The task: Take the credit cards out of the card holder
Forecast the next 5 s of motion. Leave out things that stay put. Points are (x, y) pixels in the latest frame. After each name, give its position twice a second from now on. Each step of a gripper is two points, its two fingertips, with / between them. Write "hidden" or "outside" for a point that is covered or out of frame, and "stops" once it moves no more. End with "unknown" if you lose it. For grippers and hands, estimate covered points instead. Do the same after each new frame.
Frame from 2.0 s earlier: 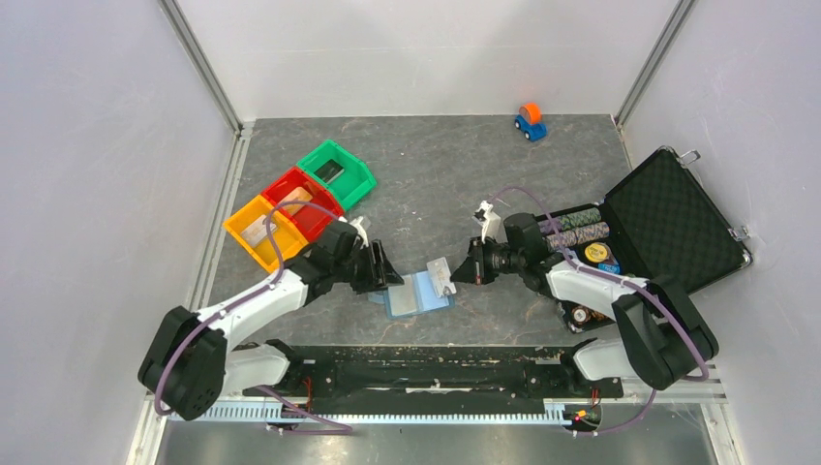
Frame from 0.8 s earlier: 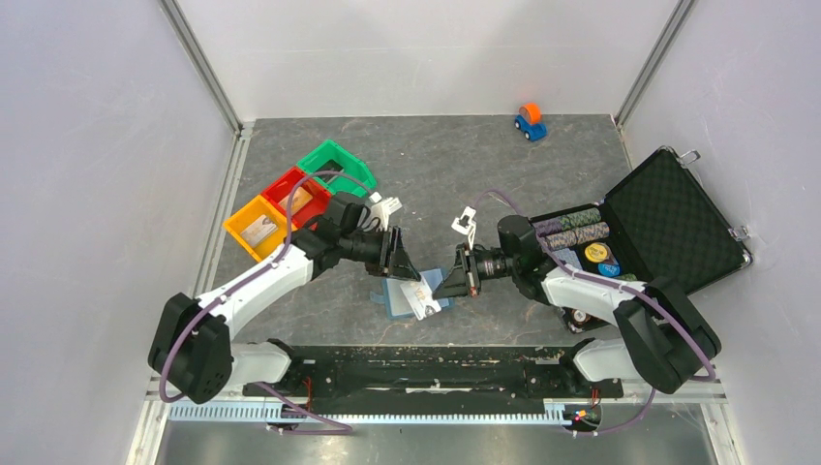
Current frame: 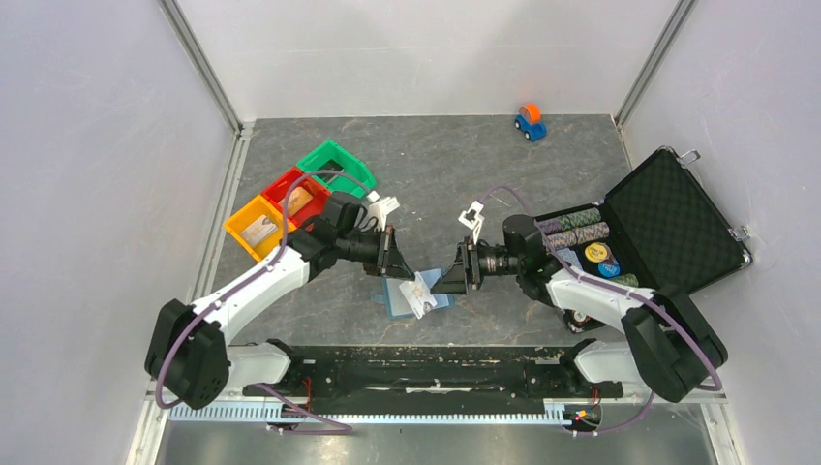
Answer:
silver-white credit card: (418, 295) (364, 235) (268, 228) (247, 219) (255, 227) stops
robot's left gripper: (414, 277)/(414, 277) (359, 223)/(359, 223) (262, 191)/(262, 191) (230, 204)/(230, 204) (234, 214)/(234, 214) (243, 213)/(243, 213) (243, 214)/(243, 214) (241, 215)/(241, 215) (240, 220)/(242, 218) (233, 217)/(239, 207) (245, 206)/(254, 193)
robot's right gripper: (431, 290)/(437, 282) (434, 286)/(444, 274) (437, 291)/(448, 279) (439, 291)/(449, 277) (441, 292)/(451, 277) (441, 293)/(452, 278) (441, 292)/(452, 278) (441, 293)/(452, 278) (442, 293)/(452, 279) (442, 293)/(452, 279) (443, 289)/(459, 279)

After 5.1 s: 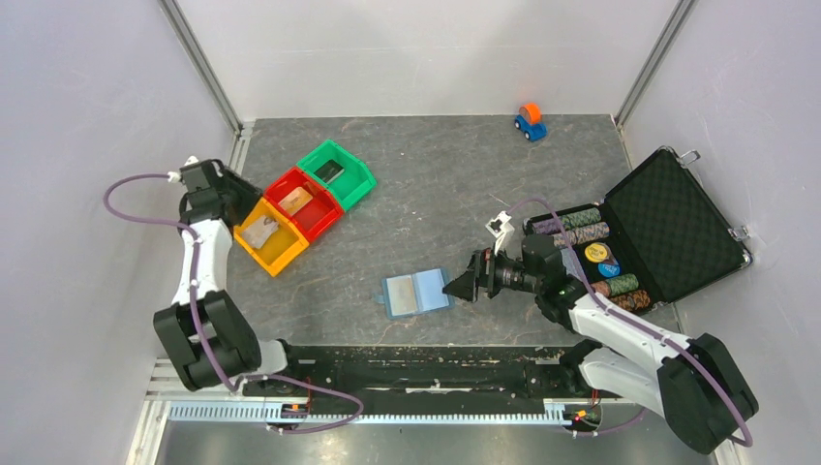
blue card holder: (418, 293) (418, 293) (418, 293) (425, 291) (435, 290) stops
robot's left gripper: (253, 205)/(263, 191) (336, 243)/(349, 236) (367, 291)/(381, 285) (384, 297)/(386, 296) (401, 292)/(401, 292) stops
robot's right gripper: (444, 289)/(461, 279) (445, 285)/(465, 280) (438, 279)/(458, 274) (437, 280)/(458, 274) (420, 291)/(442, 283) (416, 297)/(435, 290) (421, 300)/(433, 295) (423, 300)/(435, 294) (414, 305)/(433, 296) (422, 301)/(434, 295) (429, 296)/(441, 289)

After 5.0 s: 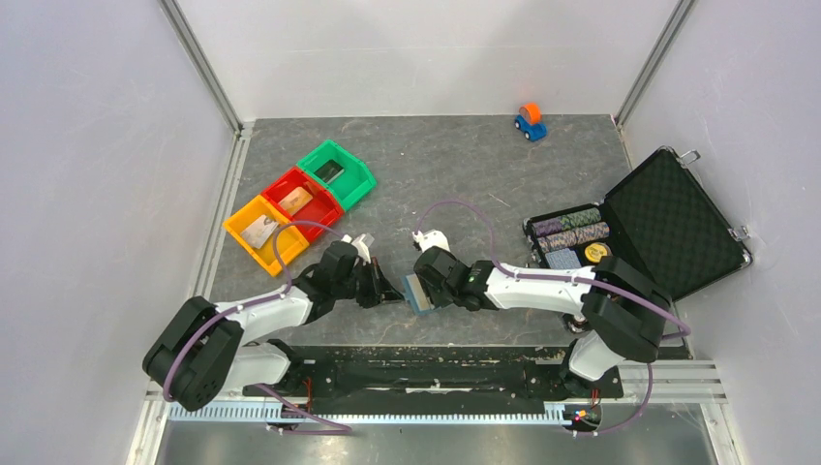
blue card holder: (436, 288) (433, 287) (429, 286) (425, 285) stops
robot's left gripper: (402, 297)/(402, 297) (402, 296)/(402, 296) (388, 303)/(390, 302) (382, 300)/(391, 297) (379, 293)/(393, 289) (388, 296)/(391, 295) (393, 291)/(393, 291) stops
robot's right gripper: (431, 294)/(444, 288) (461, 264)/(476, 259) (432, 276)/(445, 268) (423, 285)/(430, 281) (415, 295)/(431, 284) (412, 297)/(432, 283) (407, 299)/(429, 284) (414, 295)/(430, 284) (419, 286)/(433, 278) (421, 282)/(436, 273) (426, 276)/(444, 265)

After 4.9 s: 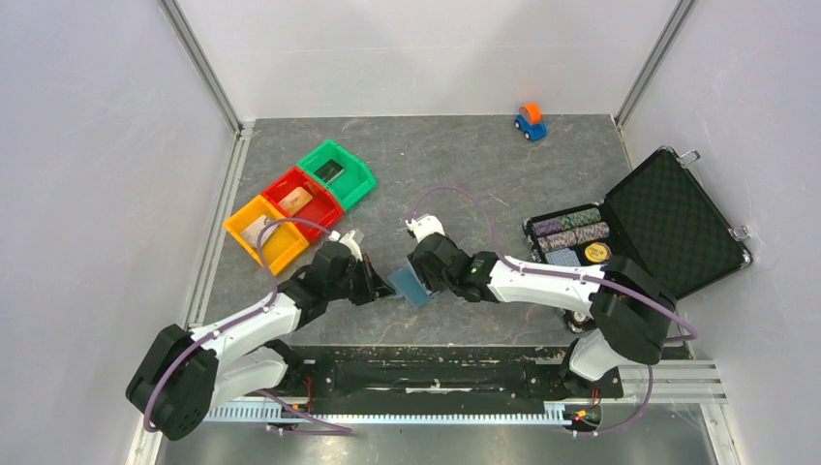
robot's left gripper: (394, 291)/(394, 291) (393, 293)/(393, 293) (392, 294)/(392, 294) (385, 300)/(385, 300) (385, 282)/(392, 280) (414, 269)/(419, 267) (402, 285)/(407, 282) (403, 284)/(408, 282) (409, 288)/(414, 285) (417, 285)/(417, 285) (418, 284)/(418, 284)
robot's right gripper: (426, 277)/(442, 267) (424, 280)/(446, 266) (428, 274)/(451, 260) (437, 276)/(459, 265) (435, 270)/(449, 263) (435, 268)/(448, 263) (438, 280)/(448, 276) (439, 295)/(445, 294) stops

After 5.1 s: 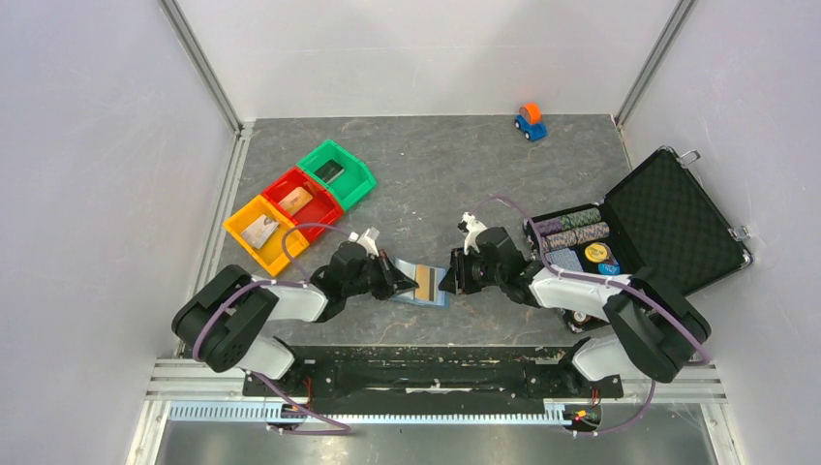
gold credit card with black stripe: (425, 284) (421, 288) (413, 289) (406, 288) (401, 272) (399, 263) (409, 250) stops
robot's left gripper: (418, 284)/(418, 284) (415, 290)/(415, 290) (406, 290)/(406, 290) (400, 289)/(400, 289) (393, 273)/(393, 273) (390, 267)/(390, 267) (402, 252)/(402, 252) (400, 249)/(400, 249) (403, 249)/(403, 249) (399, 255)/(404, 242) (381, 251)/(393, 246)
robot's right gripper: (439, 286)/(446, 285) (432, 284)/(438, 283) (434, 287)/(440, 286) (434, 287)/(440, 286) (434, 278)/(442, 275) (423, 246)/(434, 242) (437, 239)/(447, 228) (425, 269)/(433, 242) (420, 268)/(423, 254) (423, 257)/(423, 257) (428, 259)/(428, 259)

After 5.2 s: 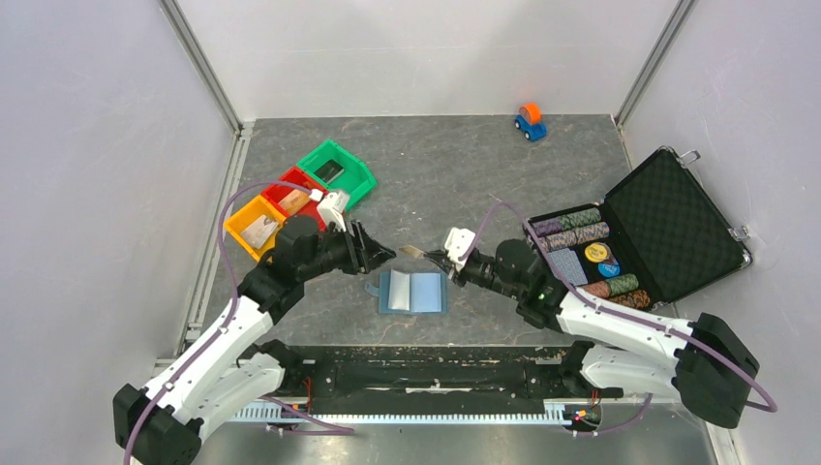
gold credit card with black stripe: (412, 252) (402, 277) (400, 288) (398, 293) (400, 297) (399, 298) (399, 298) (399, 297) (399, 293) (365, 247) (322, 197)
robot's left gripper: (383, 251)/(394, 252) (395, 242)/(403, 256) (399, 263)/(401, 275) (404, 276)/(406, 285) (404, 281)/(404, 285) (401, 281)/(402, 287) (401, 277)/(402, 287) (398, 275)/(401, 284) (401, 283)/(401, 283) (367, 217)/(367, 217) (300, 194)/(300, 194)
robot's right gripper: (424, 254)/(424, 254) (413, 274)/(413, 274) (413, 281)/(413, 281) (410, 284)/(410, 284) (411, 287)/(411, 287) (409, 289)/(409, 289) (410, 288)/(410, 288) (409, 289)/(409, 289) (410, 287)/(410, 285) (416, 276)/(428, 241) (421, 276)/(436, 242)

